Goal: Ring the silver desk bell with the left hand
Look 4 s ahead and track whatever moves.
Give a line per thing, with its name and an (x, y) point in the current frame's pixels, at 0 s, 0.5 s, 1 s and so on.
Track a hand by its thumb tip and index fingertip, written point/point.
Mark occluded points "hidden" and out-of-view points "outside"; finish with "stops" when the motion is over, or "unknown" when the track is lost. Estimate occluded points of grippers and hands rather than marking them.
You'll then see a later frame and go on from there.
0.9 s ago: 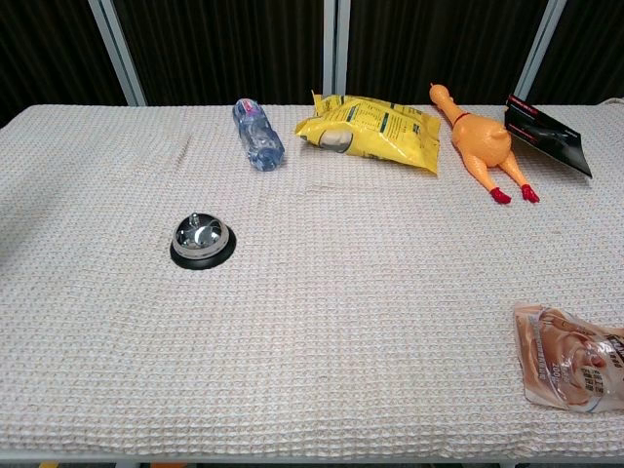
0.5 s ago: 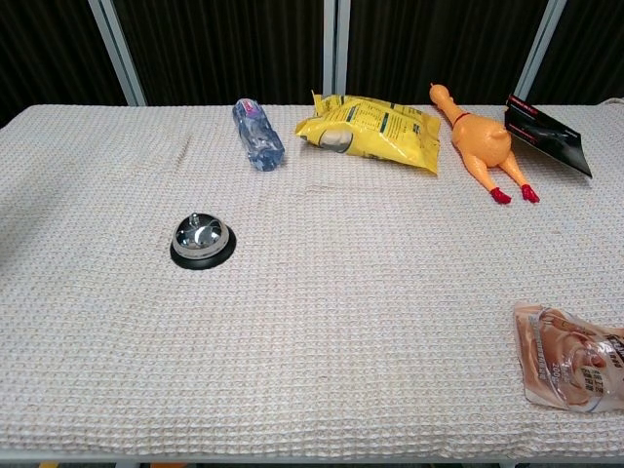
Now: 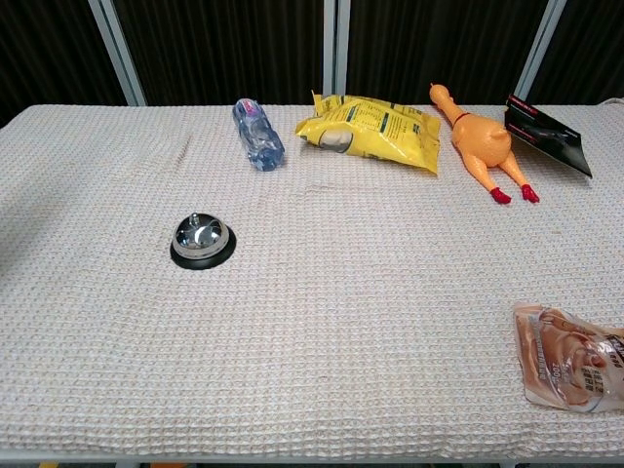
five-fingered robot hand: outside outside (191, 211)/(201, 148) (247, 247)/(251, 183) (249, 263)/(252, 198) (249, 269)/(252, 202) (253, 255)/(256, 186) (249, 251)/(252, 183) (146, 203)/(146, 126)

